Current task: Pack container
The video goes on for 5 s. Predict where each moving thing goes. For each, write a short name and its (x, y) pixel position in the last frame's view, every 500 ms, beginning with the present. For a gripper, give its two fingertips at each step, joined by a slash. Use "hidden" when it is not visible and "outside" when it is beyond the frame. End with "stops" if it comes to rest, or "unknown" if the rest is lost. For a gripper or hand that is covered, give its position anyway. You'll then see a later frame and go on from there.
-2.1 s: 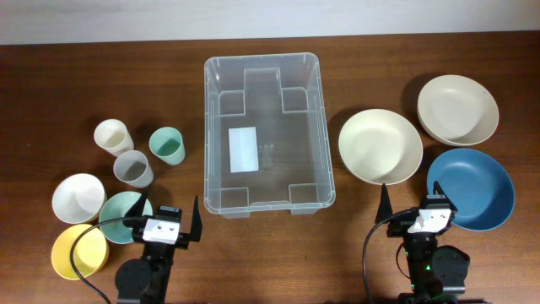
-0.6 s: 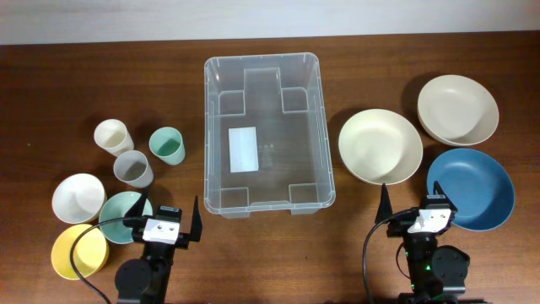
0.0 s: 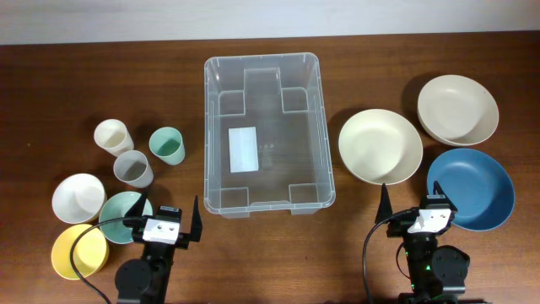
large blue bowl: (470, 189) (470, 189) (470, 189) (470, 189) (470, 189) (470, 189) (470, 189) (470, 189) (469, 188) (447, 159) (426, 130)
robot's left gripper: (149, 189)/(195, 196) (149, 189)/(195, 196) (149, 191)/(195, 196) (143, 171)/(191, 176) (160, 156)/(205, 164) (160, 154)/(204, 161) stops
robot's right gripper: (385, 185)/(430, 184) (385, 185)/(430, 184) (385, 187)/(429, 186) (391, 166)/(438, 165) (429, 152)/(472, 169) (513, 184)/(533, 226) (492, 194)/(505, 232) (477, 204)/(485, 236) (480, 215)/(482, 224) (480, 220)/(480, 221) (478, 205)/(478, 205)

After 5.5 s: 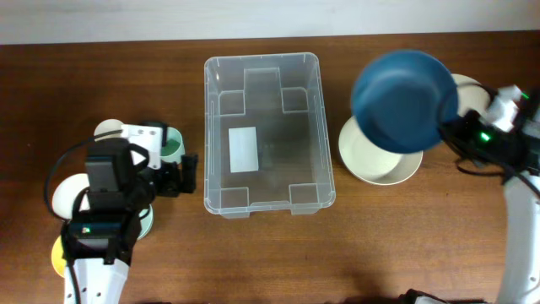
large blue bowl: (404, 101) (325, 88) (285, 97) (272, 122) stops
large cream bowl: (381, 146) (381, 146) (381, 146) (381, 146) (381, 146) (381, 146) (381, 146) (381, 146) (373, 142) (335, 123) (298, 104)
robot's left gripper: (149, 154)/(193, 156) (89, 166)/(134, 150) stops
robot's right gripper: (435, 124)/(435, 124) (357, 77)/(357, 77) (312, 92)/(312, 92) (301, 97)/(309, 96) (348, 64)/(375, 65) (400, 113)/(427, 129) (393, 150)/(417, 167) (393, 158)/(405, 168) (396, 165)/(396, 165) (419, 121)/(419, 121) (358, 69)/(358, 69)

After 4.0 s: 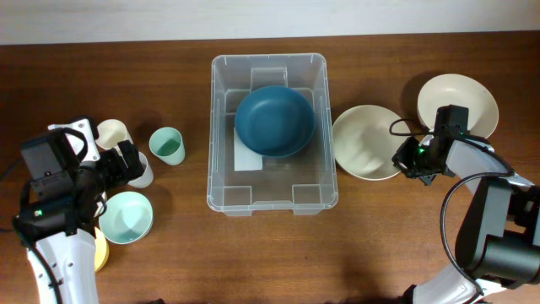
large cream bowl: (373, 142) (335, 123) (298, 104) (277, 99) (282, 116) stops
large beige bowl: (457, 110) (457, 110) (457, 110) (457, 110) (457, 110) (457, 110) (457, 110) (459, 110) (465, 109) (471, 108) (443, 110)
robot's right gripper: (396, 165)/(396, 165) (419, 121)/(419, 121) (358, 69)/(358, 69) (308, 99)/(308, 98) (315, 100)/(332, 98) (432, 66)/(466, 71) (413, 114)/(444, 115) (421, 127)/(450, 129) (435, 127)/(439, 127) (436, 127)/(436, 127) (412, 69)/(412, 69)

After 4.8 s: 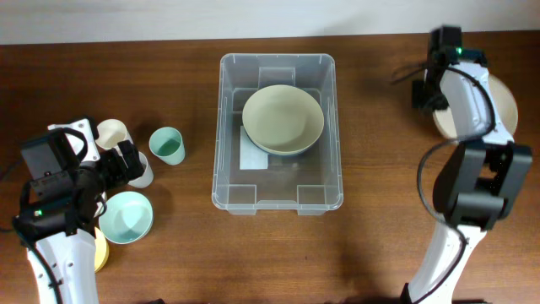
large beige bowl: (475, 108) (395, 112) (315, 115) (283, 117) (284, 117) (283, 116) stops
robot's left gripper: (92, 166)/(136, 150) (92, 166)/(136, 150) (92, 166)/(136, 150) (92, 166)/(136, 150) (94, 166)/(138, 150) (107, 160)/(151, 148) (107, 160)/(151, 148) (106, 159)/(150, 147) (116, 130)/(165, 125) (154, 133)/(195, 130) (167, 143)/(196, 141)
robot's right gripper: (431, 102)/(431, 102) (320, 75)/(321, 75) (266, 128)/(266, 128) (271, 132)/(275, 125) (395, 58)/(413, 60) (355, 110)/(364, 111) (332, 113)/(340, 113) (373, 94)/(410, 99) (422, 98)/(473, 111) (375, 163)/(419, 169) (372, 172)/(414, 179)

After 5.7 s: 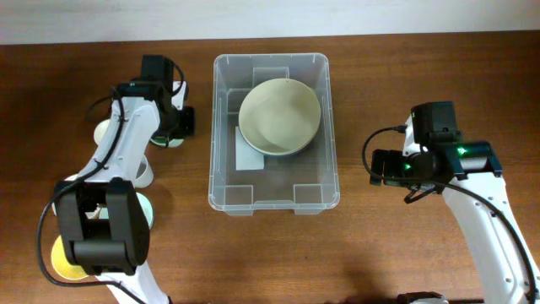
green cup: (166, 130) (216, 113) (292, 150) (303, 181) (304, 185) stops
robot's left gripper: (184, 130)/(184, 130) (251, 104)/(251, 104) (307, 151)/(308, 151) (320, 181)/(321, 181) (315, 188)/(316, 188) (309, 186)/(325, 188) (248, 118)/(277, 116) (129, 147)/(154, 134) (141, 172)/(161, 161) (158, 159)/(158, 159) (270, 129)/(271, 129)
robot's right gripper: (373, 172)/(415, 178) (387, 169)/(431, 181) (416, 168)/(459, 189) stops

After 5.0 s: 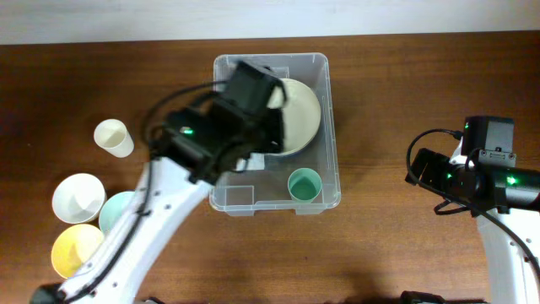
grey cup: hidden (301, 173) (305, 183) stops
cream cup: (113, 138) (113, 138) (113, 138) (113, 138) (113, 139) (116, 139) (164, 110) (258, 127) (300, 160) (305, 181) (305, 180)
robot's left gripper: (270, 129)/(271, 129) (317, 175)/(318, 175) (295, 173)/(325, 176) (89, 128)/(124, 105) (109, 142)/(138, 126) (133, 140)/(133, 140) (181, 89)/(181, 89) (294, 124)/(295, 124) (319, 174)/(320, 174) (287, 161)/(323, 169) (86, 151)/(132, 124)

